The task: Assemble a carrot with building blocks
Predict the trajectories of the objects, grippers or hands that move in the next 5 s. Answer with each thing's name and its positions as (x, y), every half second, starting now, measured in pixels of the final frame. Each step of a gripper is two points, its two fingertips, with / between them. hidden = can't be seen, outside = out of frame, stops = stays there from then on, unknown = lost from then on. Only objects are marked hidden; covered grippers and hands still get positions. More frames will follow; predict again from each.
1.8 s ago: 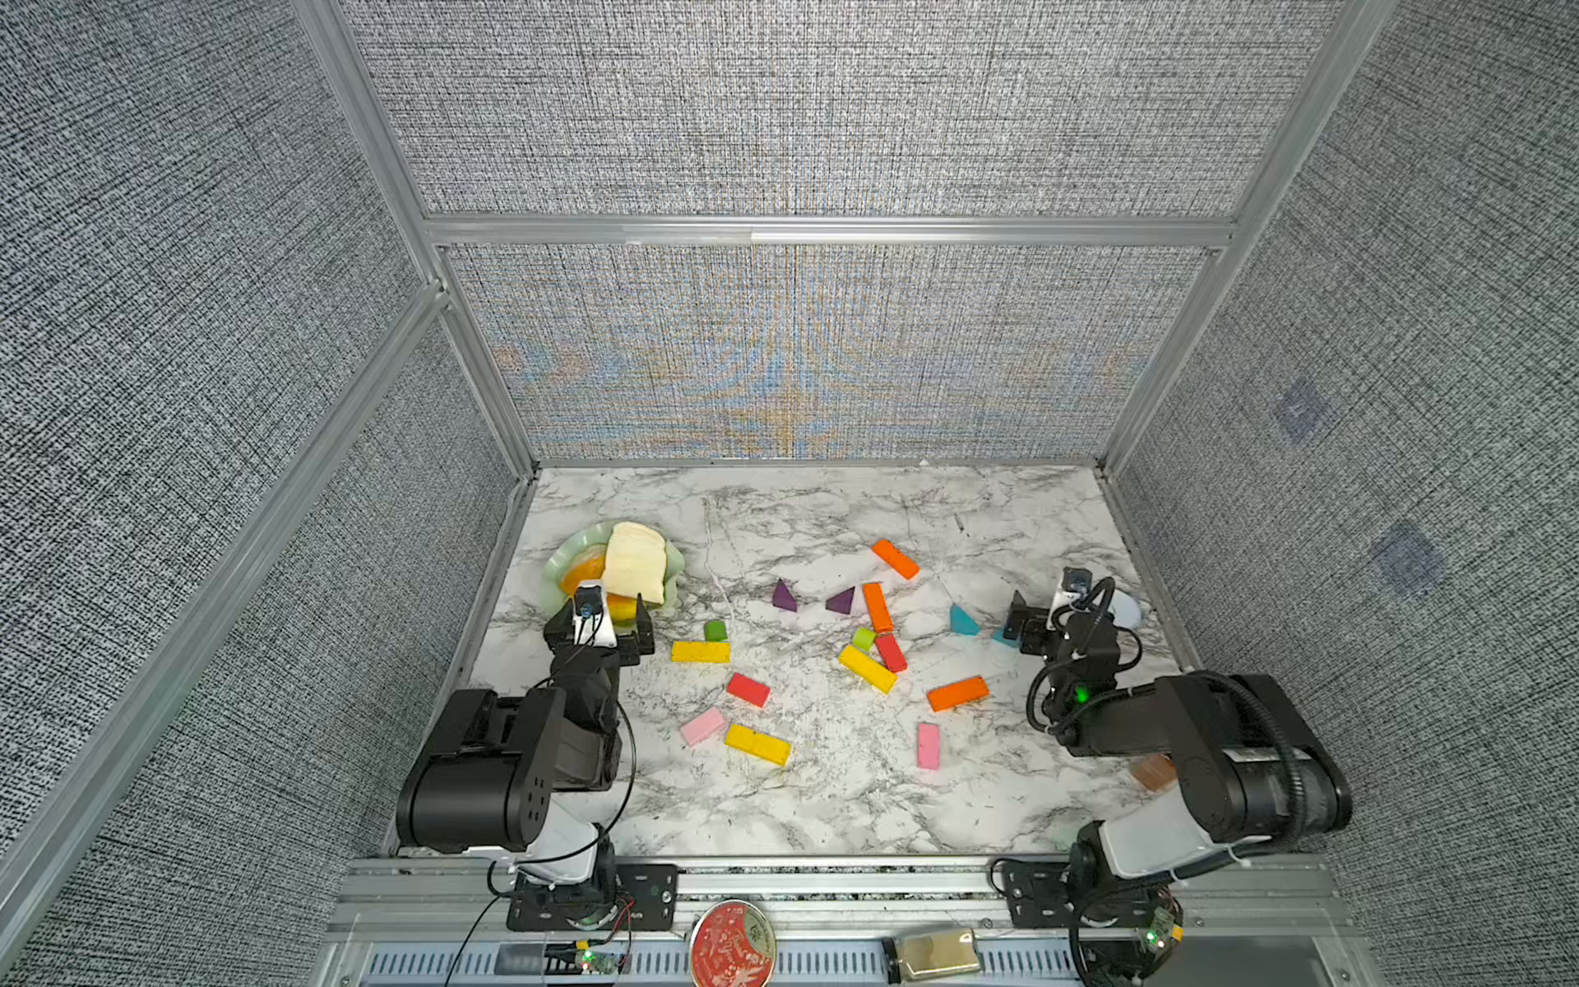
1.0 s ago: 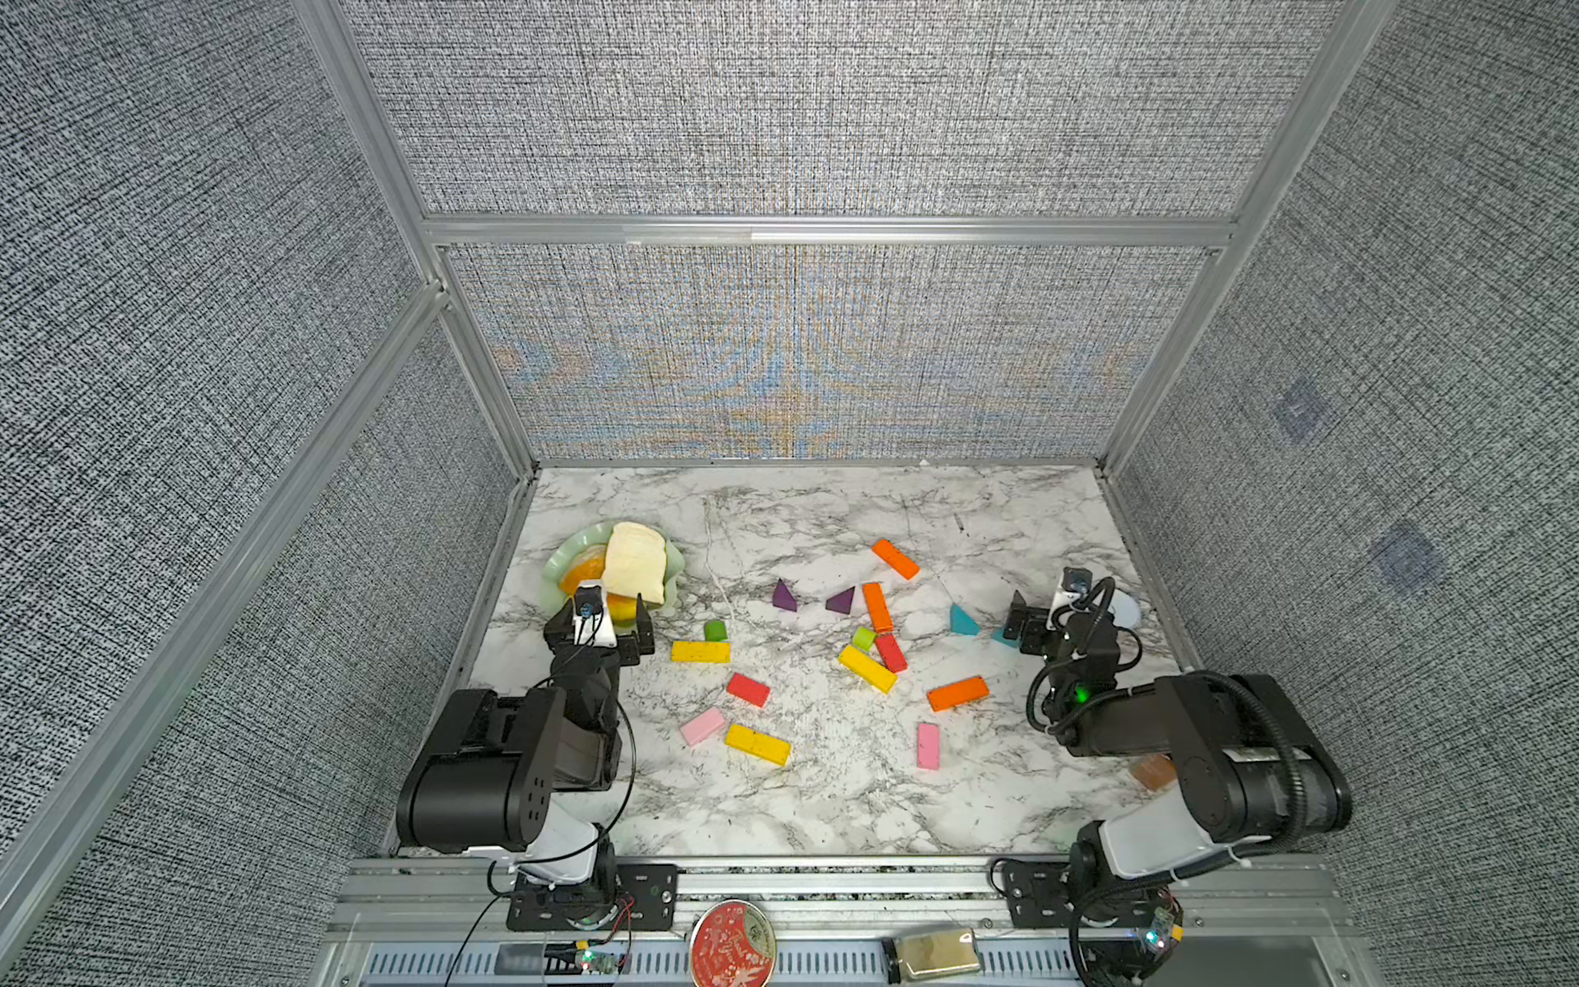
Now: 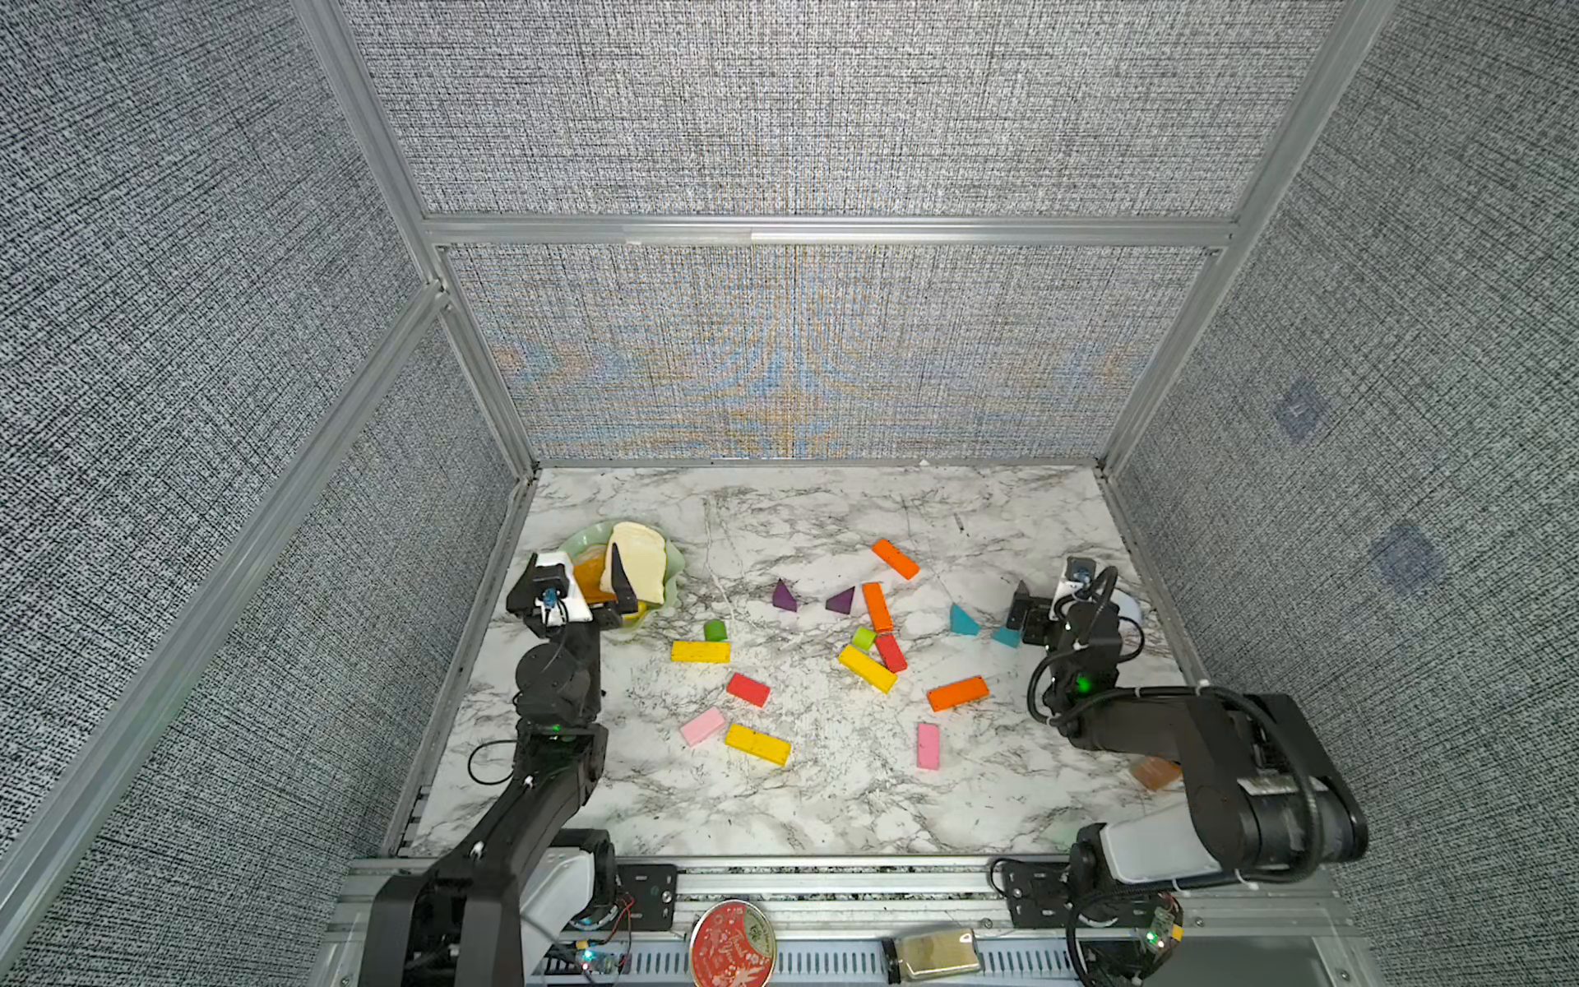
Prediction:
robot's left gripper: (538, 555)/(613, 546) (514, 489)/(580, 463) (617, 486)/(658, 466) (656, 508)/(688, 490) (656, 509)/(690, 492) (662, 514)/(695, 497) (663, 514)/(695, 497) stops
robot's right gripper: (1020, 583)/(1083, 591) (1050, 516)/(1094, 540) (896, 552)/(926, 550) (792, 585)/(816, 575) (767, 595)/(793, 584) (764, 604)/(783, 594) (757, 610)/(770, 602) (750, 617)/(767, 603) (744, 592)/(764, 575) (842, 626)/(862, 620) (850, 638)/(877, 637)

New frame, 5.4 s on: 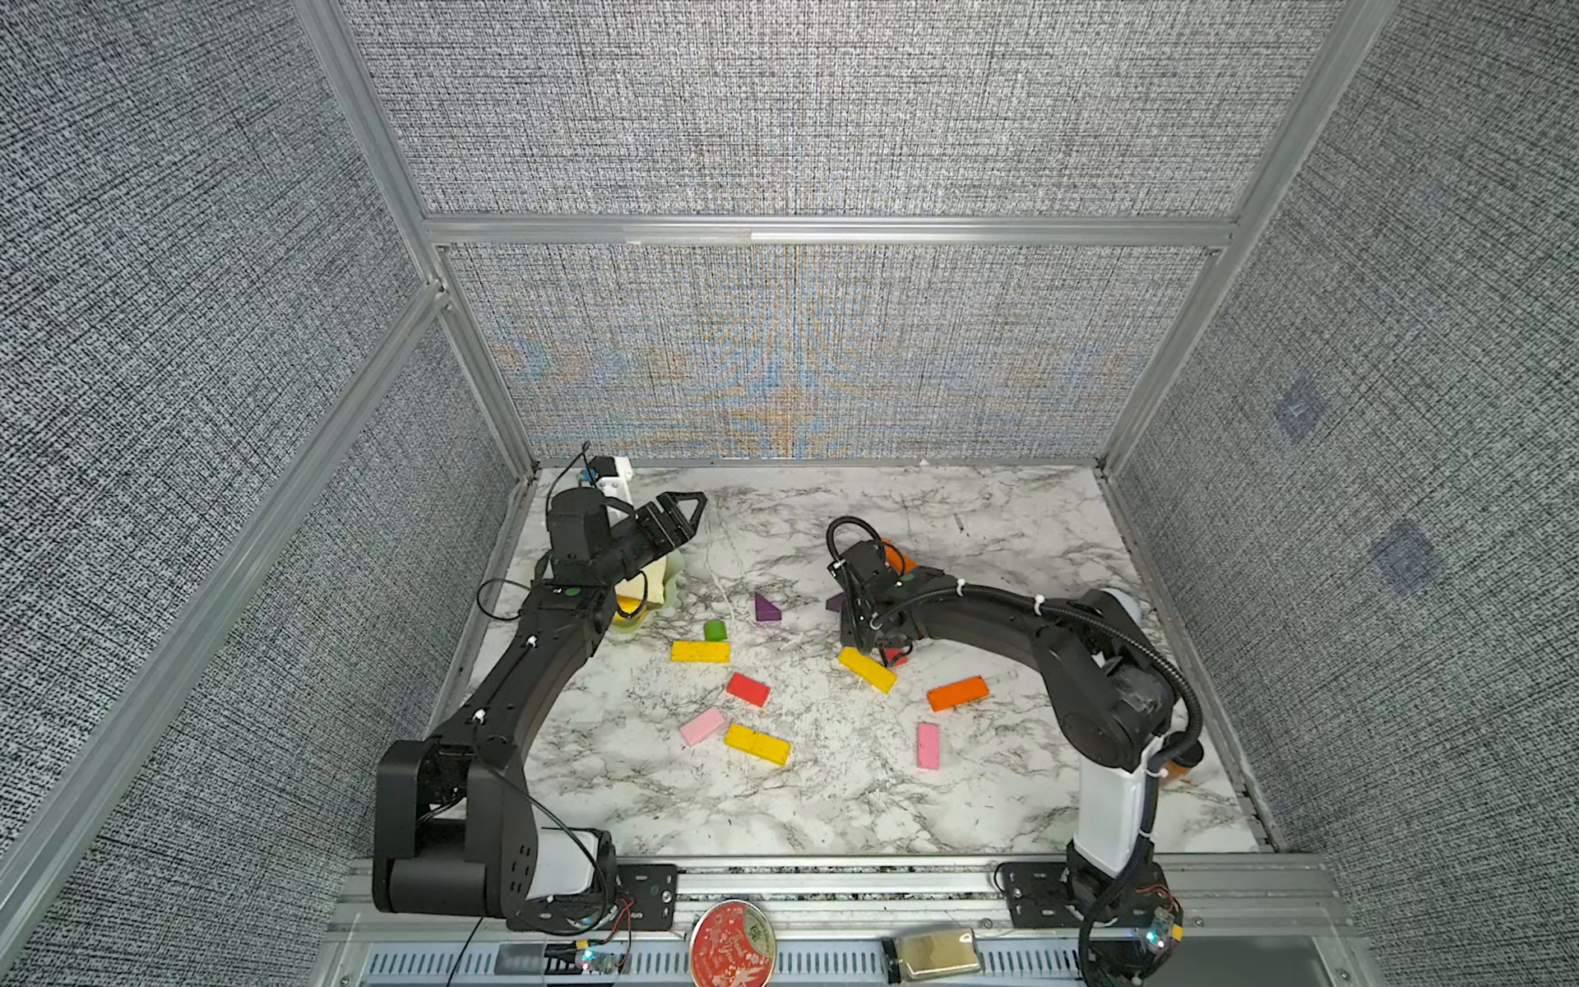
robot's right gripper: (849, 631)/(876, 632) (841, 636)/(868, 638) (842, 631)/(860, 630) (845, 640)/(866, 638) (837, 633)/(854, 632) (791, 613)/(806, 608) (792, 617)/(806, 611) (783, 624)/(802, 615) (783, 631)/(806, 619) (796, 633)/(817, 625) (802, 630)/(819, 623)

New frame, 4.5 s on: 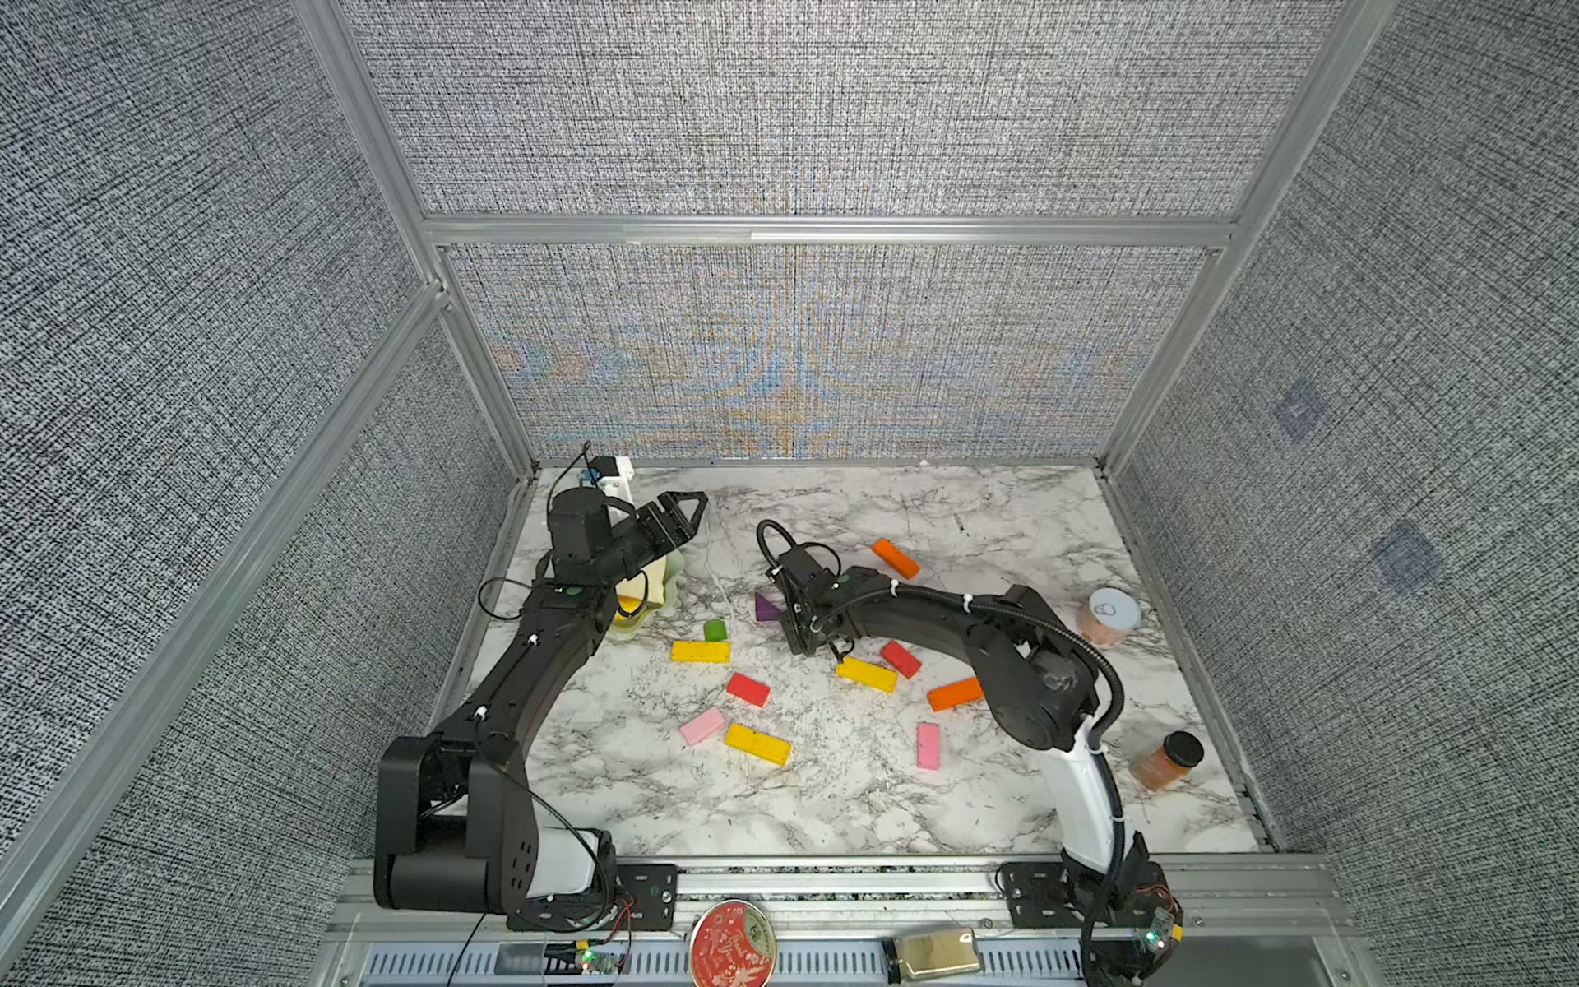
robot's right gripper: (796, 633)/(817, 625) (802, 630)/(819, 623) (794, 625)/(808, 618) (792, 622)/(806, 614) (792, 603)/(812, 591) (829, 597)/(860, 586) (825, 601)/(856, 593) (821, 602)/(854, 594) (827, 604)/(852, 597) (826, 607)/(847, 602) (811, 614)/(832, 609)

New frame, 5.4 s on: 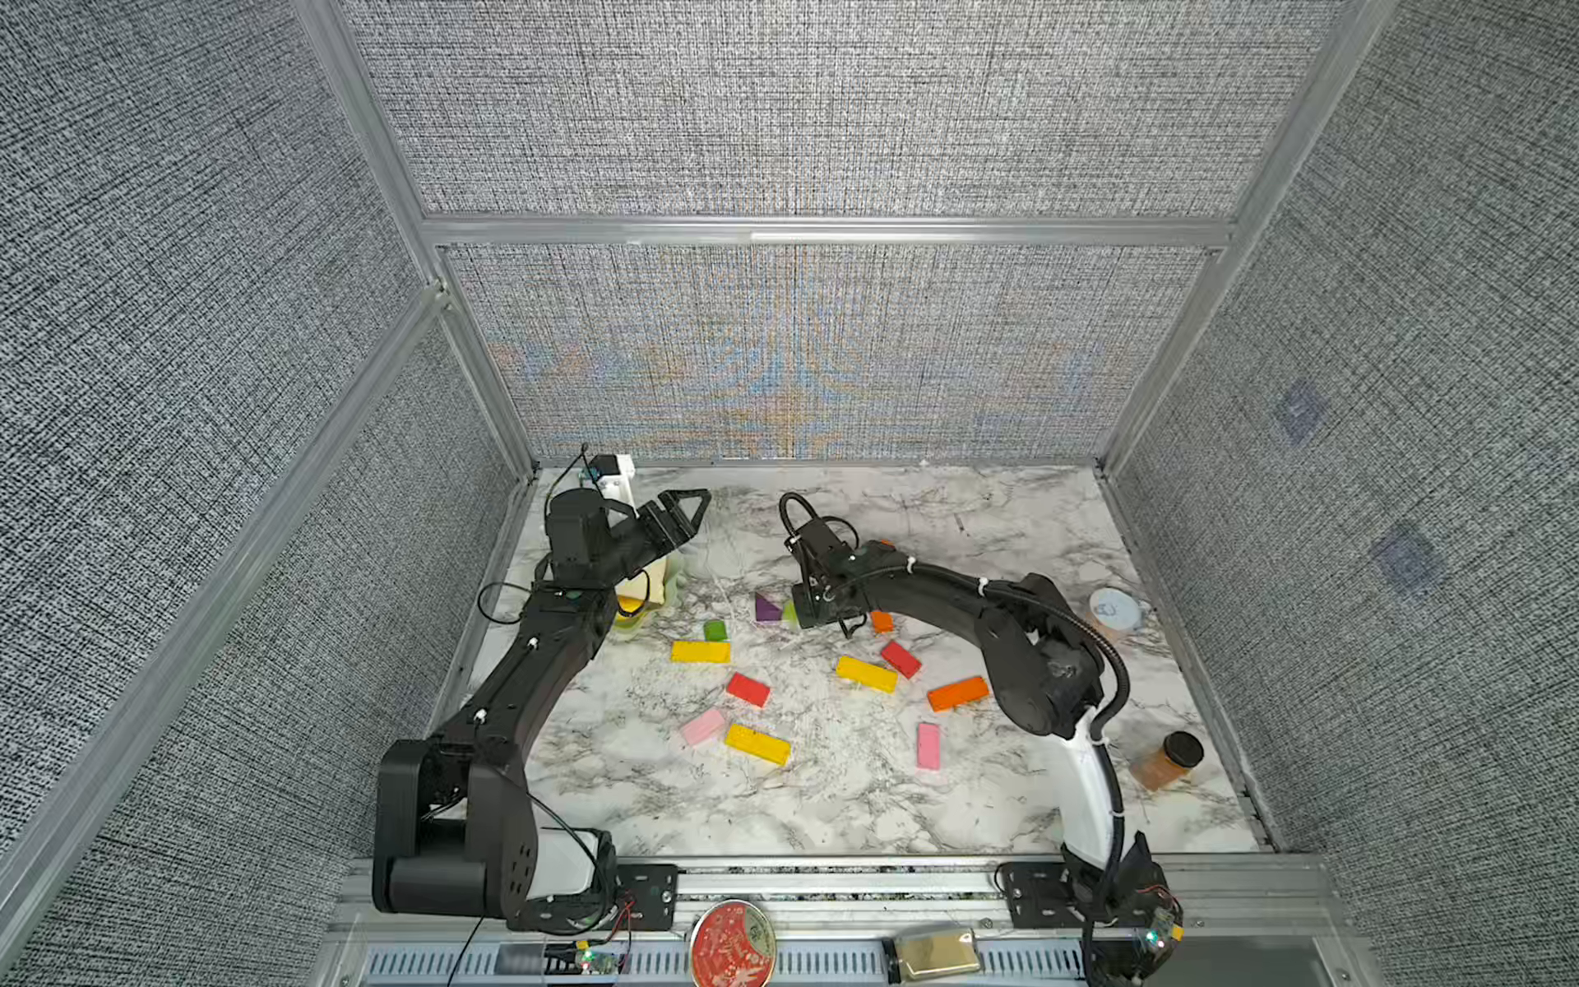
long orange block: (876, 607) (876, 607) (876, 607) (876, 607) (876, 607) (876, 607) (876, 607) (878, 607) (883, 607) (875, 603) (824, 632)
robot's left gripper: (681, 512)/(708, 495) (681, 512)/(708, 495) (687, 514)/(713, 497) (690, 515)/(716, 498) (691, 515)/(717, 498) (691, 515)/(717, 498) (691, 515)/(717, 498) (698, 518)/(724, 501) (713, 523)/(739, 507) (712, 519)/(738, 505) (702, 509)/(731, 496)
robot's right gripper: (803, 612)/(828, 606) (804, 608)/(831, 602) (821, 633)/(845, 622) (815, 626)/(835, 617) (814, 625)/(833, 616) (813, 621)/(832, 611) (812, 613)/(834, 602) (864, 603)/(894, 594) (871, 609)/(892, 603) (876, 604)/(890, 599) (815, 658)/(827, 647)

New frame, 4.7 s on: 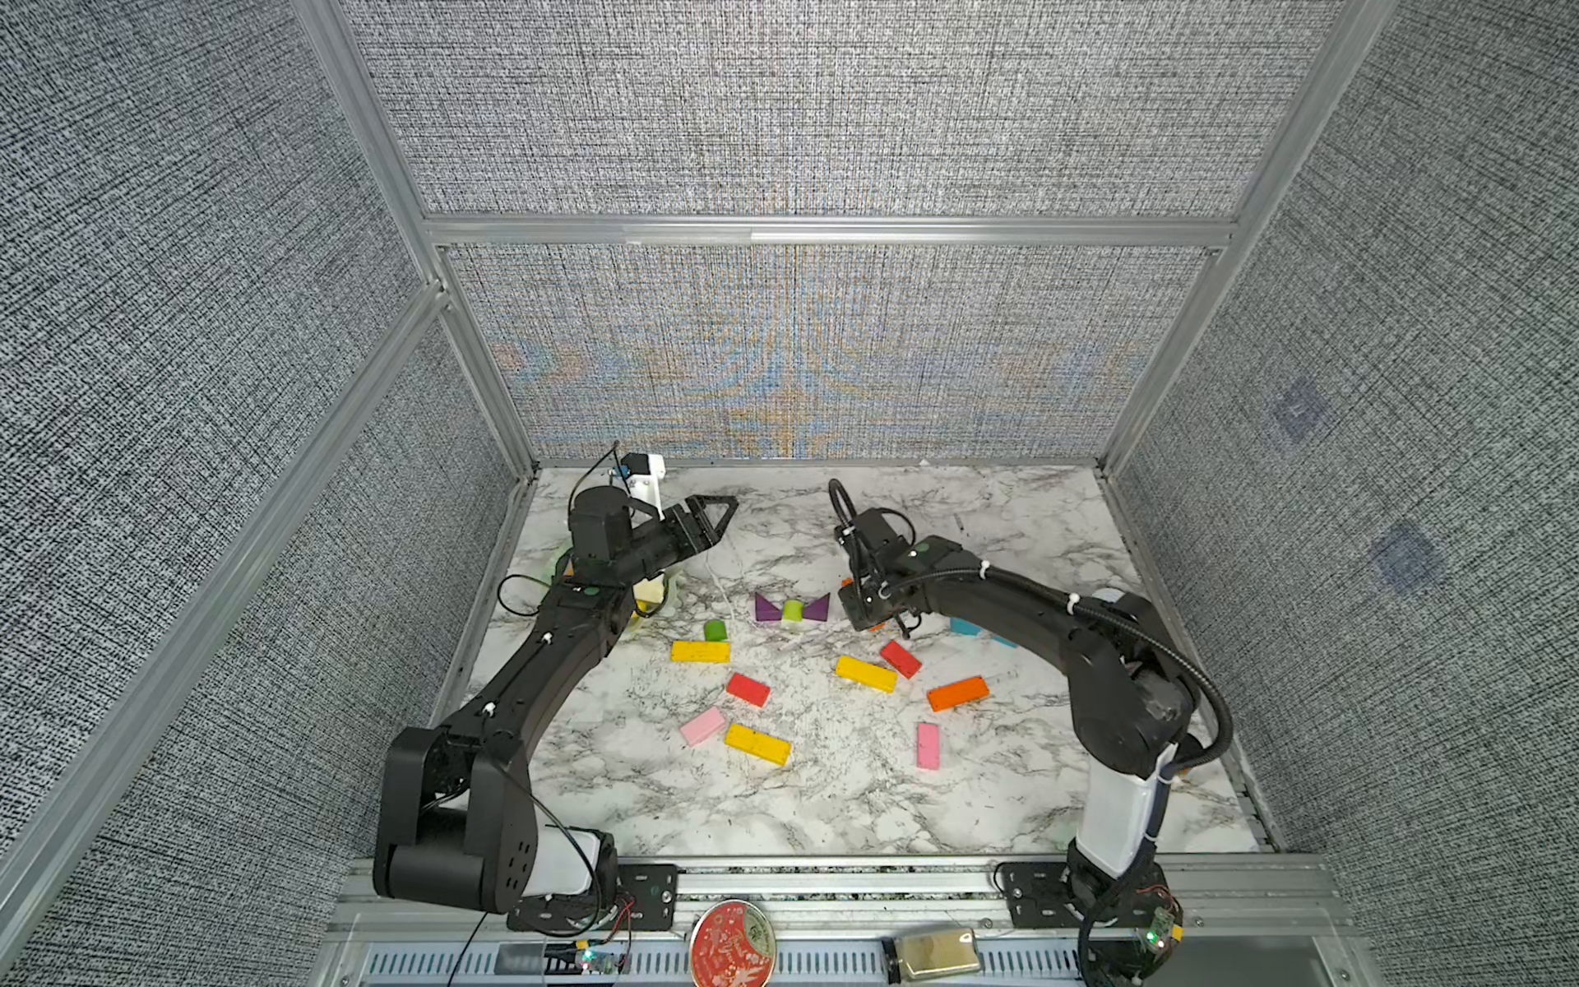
long orange block: (864, 600) (797, 654) (790, 656) (791, 652) (792, 646) (792, 642) (792, 638) stops
robot's right gripper: (855, 610)/(870, 603) (801, 669)/(811, 656) (785, 672)/(800, 654) (800, 680)/(820, 656) (800, 655)/(824, 635) (800, 649)/(825, 629) (802, 645)/(827, 624) (797, 641)/(821, 621) stops

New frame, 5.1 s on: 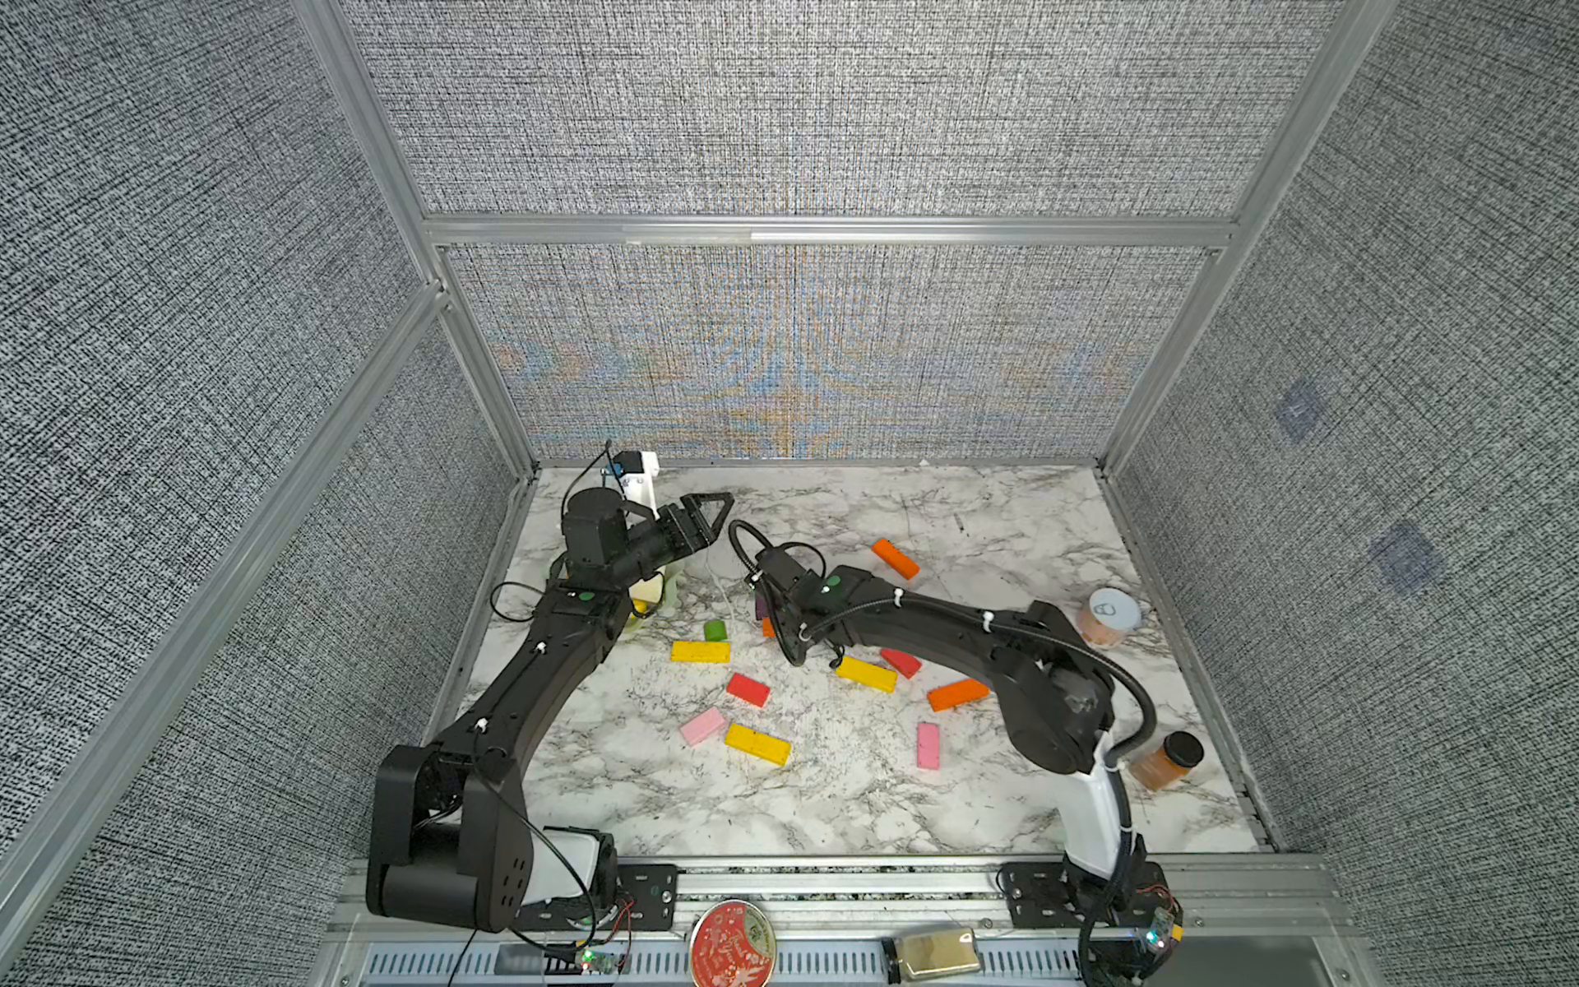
long orange block: (957, 693) (957, 693) (957, 693) (959, 697) (964, 704) (930, 687) (848, 675) (798, 672) (789, 669) stops
robot's right gripper: (796, 623)/(822, 604) (920, 635)/(961, 631) (942, 660)/(989, 668) (953, 689)/(998, 700) (958, 704)/(976, 709) (944, 679)/(959, 680) (820, 677)/(831, 669) (779, 667)/(787, 657) (774, 668)/(785, 654) (783, 676)/(801, 655) (801, 666)/(826, 644)

